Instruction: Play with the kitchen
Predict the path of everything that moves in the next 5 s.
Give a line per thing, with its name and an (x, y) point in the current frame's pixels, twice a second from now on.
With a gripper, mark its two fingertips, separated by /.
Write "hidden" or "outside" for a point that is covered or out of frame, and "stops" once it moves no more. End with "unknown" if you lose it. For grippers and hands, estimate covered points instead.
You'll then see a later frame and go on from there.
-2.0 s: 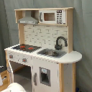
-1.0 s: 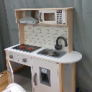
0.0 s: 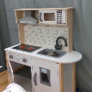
gripper: outside/(2, 65) outside/(1, 62) outside/(4, 59) (4, 51)/(7, 58) (3, 51)/(6, 59) (4, 52)/(6, 60) (5, 55)/(5, 63) (7, 56)/(6, 64) (9, 57)/(7, 64) (11, 58)/(9, 65) (13, 59)/(11, 65)

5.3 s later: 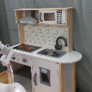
white oven door with window and grey handle: (11, 79) (11, 79) (11, 79) (11, 79) (11, 79) (11, 79) (11, 79) (11, 79) (11, 79) (11, 79) (8, 79)
gripper: (15, 59)/(12, 65) (16, 60)/(14, 65) (18, 62)/(16, 66) (19, 62)/(18, 66) (19, 64)/(19, 67) (20, 65)/(20, 68) (20, 67)/(20, 67) (20, 68)/(20, 68) (19, 70)/(19, 70) (18, 72)/(18, 72) (15, 75)/(15, 75)

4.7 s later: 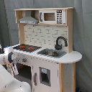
white oven door with window and grey handle: (10, 79) (7, 79) (5, 78) (4, 78) (3, 78) stops
gripper: (17, 73)/(17, 73) (12, 75)/(12, 75) (7, 74)/(7, 74) (6, 72)/(6, 72) (7, 69)/(7, 69) (7, 66)/(7, 66) (7, 64)/(7, 64) (9, 61)/(9, 61) (13, 57)/(13, 57) (13, 55)/(14, 57) (13, 53)/(15, 56)

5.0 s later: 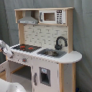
gripper: (13, 53)/(15, 56) (13, 47)/(15, 50) (13, 41)/(15, 44) (12, 37)/(15, 39) (12, 34)/(15, 36) (12, 32)/(16, 34) (12, 31)/(17, 33) (14, 30)/(20, 31) (16, 28)/(22, 29) (17, 27)/(24, 28) (19, 26)/(26, 27)

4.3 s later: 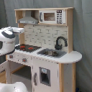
gripper: (17, 28)/(24, 28) (18, 27)/(25, 27) (22, 25)/(29, 26) (31, 23)/(38, 24) (36, 22)/(43, 23) (38, 22)/(44, 22) (38, 21)/(45, 21) (39, 20)/(45, 20) (41, 20)/(41, 20) (41, 20)/(41, 20) (40, 21)/(40, 21)

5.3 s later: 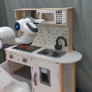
gripper: (39, 21)/(39, 21) (38, 21)/(38, 21) (38, 22)/(38, 22) (33, 20)/(37, 20) (29, 19)/(36, 19) (27, 12)/(35, 12) (23, 11)/(30, 11) (21, 11)/(29, 12) (21, 12)/(29, 13) (21, 12)/(29, 14) (21, 12)/(28, 14)

